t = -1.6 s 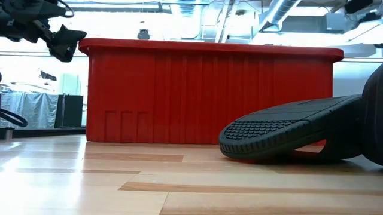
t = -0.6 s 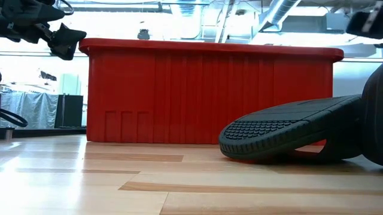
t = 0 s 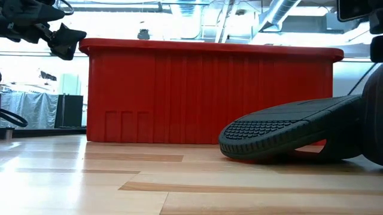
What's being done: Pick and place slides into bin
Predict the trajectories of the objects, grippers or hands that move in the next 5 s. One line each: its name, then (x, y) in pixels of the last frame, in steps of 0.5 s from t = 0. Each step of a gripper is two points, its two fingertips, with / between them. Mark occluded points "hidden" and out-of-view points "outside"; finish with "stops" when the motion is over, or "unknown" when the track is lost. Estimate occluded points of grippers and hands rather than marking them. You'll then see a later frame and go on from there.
black slide sandal: (378, 115) (379, 115) (377, 113) (370, 105) hidden hidden hidden hidden hidden hidden hidden
robot's right gripper: outside outside (376, 31)/(380, 60) (350, 28)/(353, 58) (365, 37)/(366, 61) outside outside outside outside outside outside

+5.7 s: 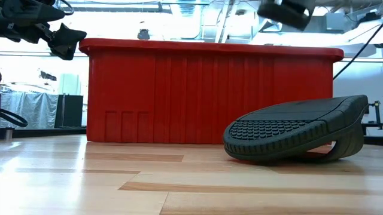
robot's right gripper: outside (268, 49)/(268, 49) (259, 77)/(259, 77) (258, 100)/(258, 100) (261, 110)/(261, 110) (262, 111)/(262, 111) (261, 111)/(261, 112) (258, 112)/(258, 114) (257, 110)/(257, 116) (259, 100)/(258, 105) (251, 64)/(251, 68)

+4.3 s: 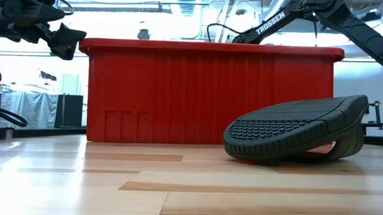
robot's right gripper: (259, 108)/(258, 113) (256, 83)/(255, 87) (254, 29)/(254, 33) outside outside outside/(337, 7) (361, 9)/(370, 15) outside outside (367, 72)/(377, 70) (364, 54)/(365, 60)

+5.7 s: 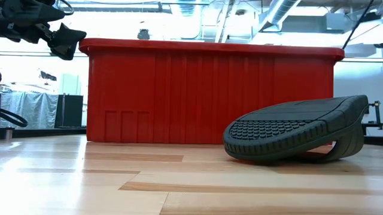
robot's right gripper: outside outside outside outside outside outside outside outside outside outside outside/(382, 137)

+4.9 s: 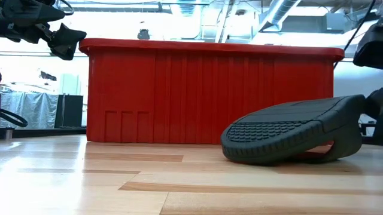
black slide sandal: (296, 129) (288, 129) (289, 129) stops
robot's right gripper: outside/(380, 138) outside/(376, 134) outside outside outside outside (361, 87)/(345, 81) (357, 94)/(357, 95) (354, 66)/(378, 81) (334, 85)/(366, 101) (334, 96)/(365, 110)

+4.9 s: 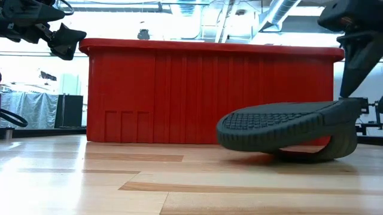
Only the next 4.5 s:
black slide sandal: (293, 128) (288, 124) (288, 119) (292, 113) (287, 113) (284, 112) stops
robot's right gripper: (343, 97)/(376, 111) (334, 119)/(367, 136) (325, 122)/(357, 142) (340, 112)/(373, 133) (330, 73)/(360, 102) outside outside outside outside outside

